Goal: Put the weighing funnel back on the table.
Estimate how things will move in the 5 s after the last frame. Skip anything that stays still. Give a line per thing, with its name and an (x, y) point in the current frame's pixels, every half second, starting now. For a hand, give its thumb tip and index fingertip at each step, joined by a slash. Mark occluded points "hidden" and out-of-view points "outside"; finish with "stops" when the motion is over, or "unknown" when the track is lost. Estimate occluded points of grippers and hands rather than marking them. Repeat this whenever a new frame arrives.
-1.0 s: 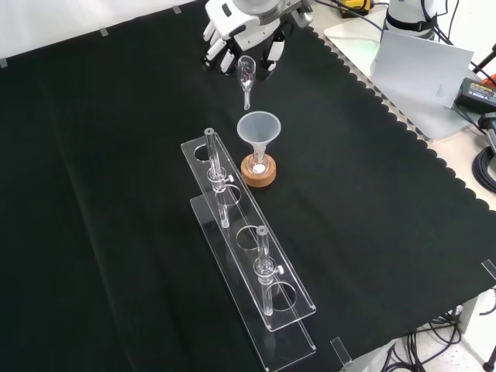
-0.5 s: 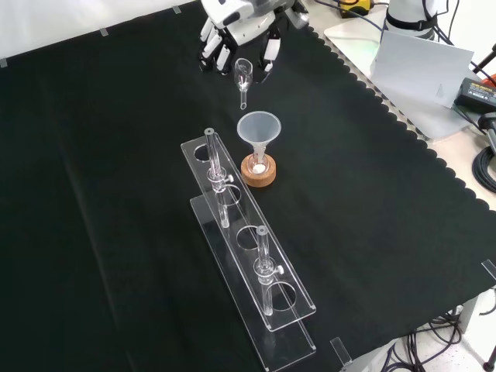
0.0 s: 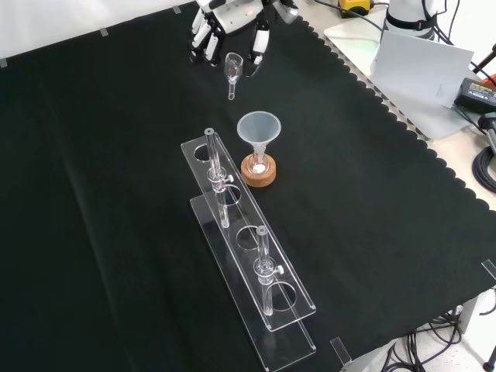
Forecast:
clear glass weighing funnel: (233, 72) (221, 71) (215, 88) (209, 105) (205, 120) (203, 132) (201, 143) (199, 148) (197, 150) stops
white robot hand: (250, 74)/(215, 63) (236, 74)/(202, 62) (229, 90)/(197, 80) (223, 106)/(191, 98) (218, 120)/(187, 114) (216, 131)/(186, 127) (214, 143)/(184, 139) (212, 146)/(181, 144) (213, 145)/(176, 145) (214, 139)/(166, 142) (215, 124)/(163, 126)

